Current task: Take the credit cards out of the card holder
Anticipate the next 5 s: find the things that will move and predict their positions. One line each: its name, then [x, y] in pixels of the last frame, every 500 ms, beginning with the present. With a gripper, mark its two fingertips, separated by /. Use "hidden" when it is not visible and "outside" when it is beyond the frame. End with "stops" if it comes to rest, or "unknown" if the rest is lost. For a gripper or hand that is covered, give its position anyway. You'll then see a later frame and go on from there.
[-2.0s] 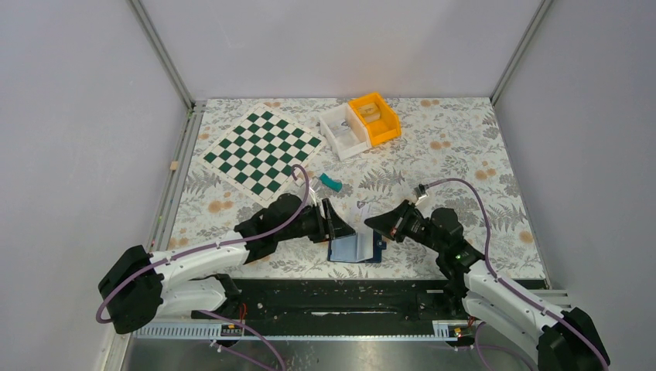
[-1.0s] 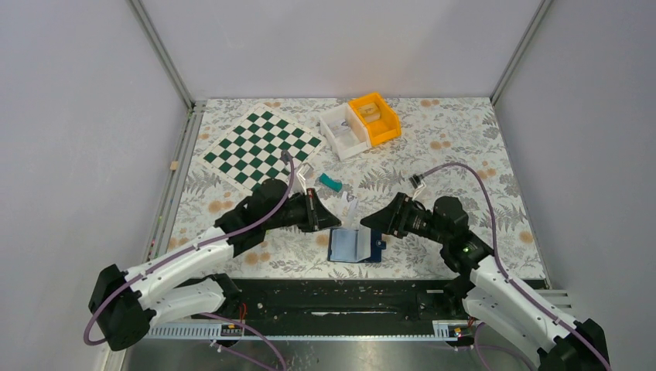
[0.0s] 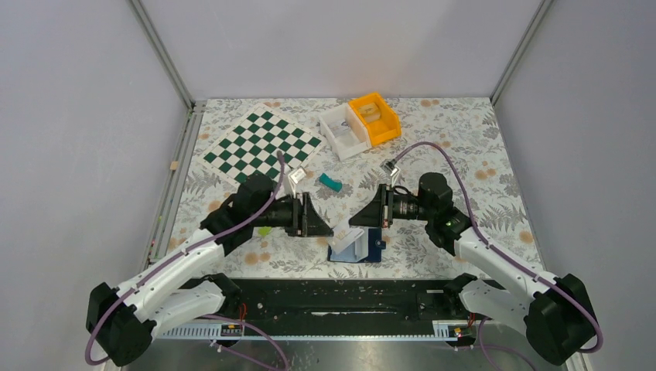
silver credit card: [345, 237] [347, 221] [349, 213] [350, 212] [350, 206] [346, 173] [342, 140] [341, 128] stops
robot's left gripper: [326, 232]/[333, 233] [328, 222]/[335, 220] [329, 223]/[336, 219] [336, 219]/[338, 217] [338, 219]/[338, 219] [326, 160]/[326, 160] [331, 135]/[331, 134] [334, 124]/[334, 124] stops
robot's right gripper: [349, 221]/[349, 221] [356, 205]/[356, 205] [358, 201]/[358, 201] [359, 202]/[359, 202] [359, 202]/[360, 205] [370, 204]/[378, 212] [368, 209]/[383, 216] stops

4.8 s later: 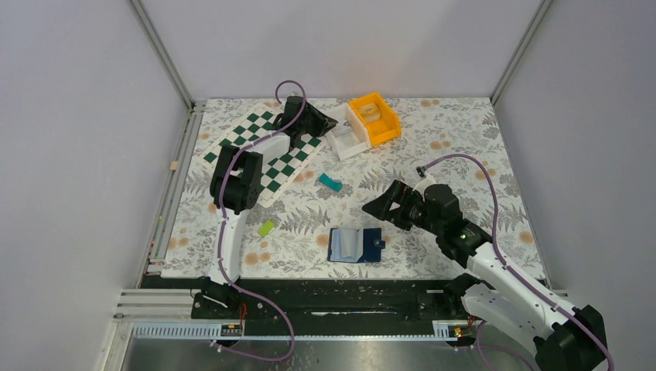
robot's left gripper: [334, 123]/[335, 121] [334, 120]/[337, 116] [302, 143]/[315, 137] [251, 210]/[278, 203] [258, 213]/[282, 208] [278, 231]/[297, 225] [292, 235]/[310, 228] [304, 239]/[319, 233] [318, 239]/[330, 235] [333, 247]/[341, 245] [352, 258]/[357, 257]
robot's right gripper: [363, 207]/[381, 214] [363, 209]/[381, 215] [339, 230]/[362, 232] [330, 242]/[359, 240] [335, 244]/[362, 242] [338, 246]/[362, 245] [338, 246]/[354, 244] [341, 249]/[355, 248] [351, 246]/[360, 245] [367, 247]/[370, 247] [371, 248]/[374, 248]

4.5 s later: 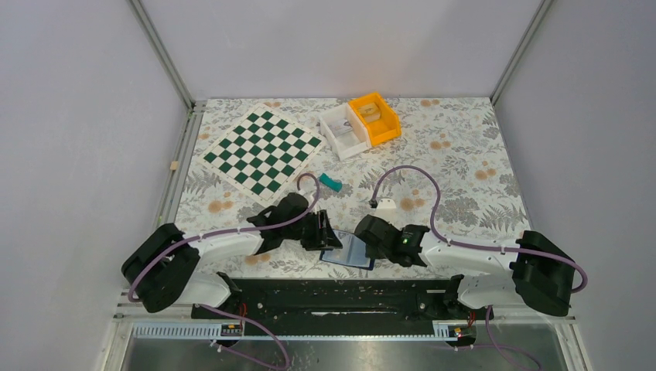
silver credit card: [339, 246] [340, 247] [341, 247] [341, 248] [342, 248] [342, 248] [344, 248] [345, 247] [347, 247] [350, 245] [353, 242]
robot's left gripper: [334, 248]/[342, 246] [353, 258]/[358, 257] [361, 260]/[366, 259] [358, 258]/[364, 258] [345, 250]/[352, 249] [333, 247]/[338, 246] stops
robot's right gripper: [367, 247]/[370, 247] [371, 247]/[374, 247] [366, 238]/[369, 238] [363, 242]/[365, 242] [358, 244]/[361, 245] [353, 246]/[356, 246] [350, 246]/[354, 247] [350, 246]/[355, 246] [352, 246]/[352, 246] [355, 245]/[355, 245] [362, 243]/[362, 243]

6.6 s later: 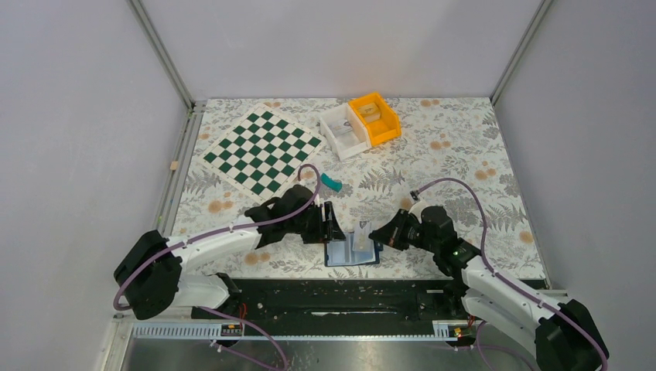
silver credit card: [362, 236] [355, 234] [351, 235] [348, 237] [348, 239] [348, 241] [348, 243] [350, 217] [350, 206] [350, 204] [347, 193]
robot's left gripper: [331, 240]/[345, 238] [343, 238]/[355, 236] [349, 236]/[349, 236] [342, 248]/[342, 248] [342, 255]/[342, 255] [344, 256]/[345, 256] [340, 248]/[343, 248] [331, 225]/[337, 222] [335, 215]/[337, 213] stops
robot's right gripper: [370, 235]/[370, 235] [363, 230]/[363, 230] [362, 235]/[364, 236] [357, 227]/[365, 224] [354, 232]/[355, 230] [353, 238]/[354, 236] [352, 236]/[352, 236] [352, 201]/[352, 201] [357, 195]/[357, 195] stops

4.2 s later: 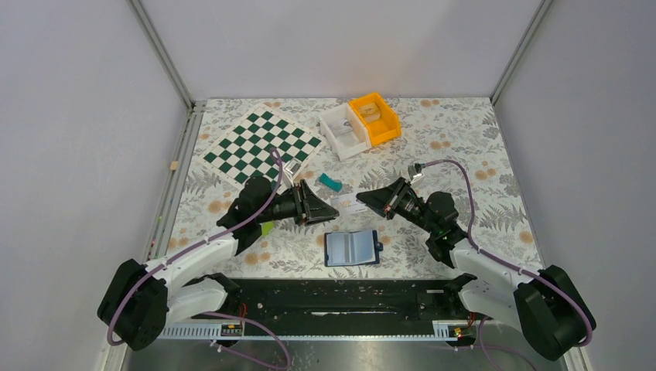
silver credit card: [350, 204] [350, 204] [343, 180] [341, 147] [342, 135] [343, 127] stops
robot's left gripper: [336, 215]/[339, 212] [339, 215]/[339, 215] [335, 198]/[335, 198] [339, 146]/[339, 145] [341, 131]/[341, 131] [337, 129]/[337, 129] [338, 128]/[338, 128] stops
robot's right gripper: [357, 194]/[357, 194] [357, 195]/[357, 195] [365, 194]/[369, 203] [371, 209]/[379, 216] [370, 217]/[381, 223] stops

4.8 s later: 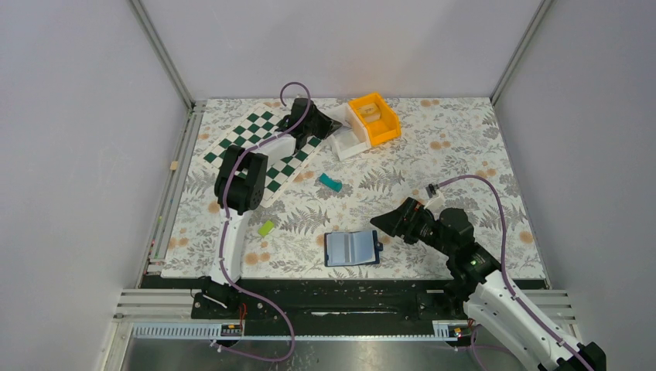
robot's left gripper: [339, 124]/[339, 124] [338, 123]/[338, 123] [337, 123]/[339, 120] [335, 122]/[339, 115] [332, 123]/[337, 115] [329, 128]/[336, 121] [295, 165]/[310, 159] [261, 205]/[287, 204] [234, 203]/[265, 198] stops
robot's right gripper: [371, 220]/[385, 225] [371, 220]/[385, 225] [371, 220]/[385, 225] [371, 219]/[385, 225] [371, 219]/[385, 225] [372, 222]/[386, 228] [364, 227]/[381, 236] [334, 236]/[357, 239] [326, 245]/[351, 243] [330, 250]/[353, 246] [331, 249]/[350, 246]

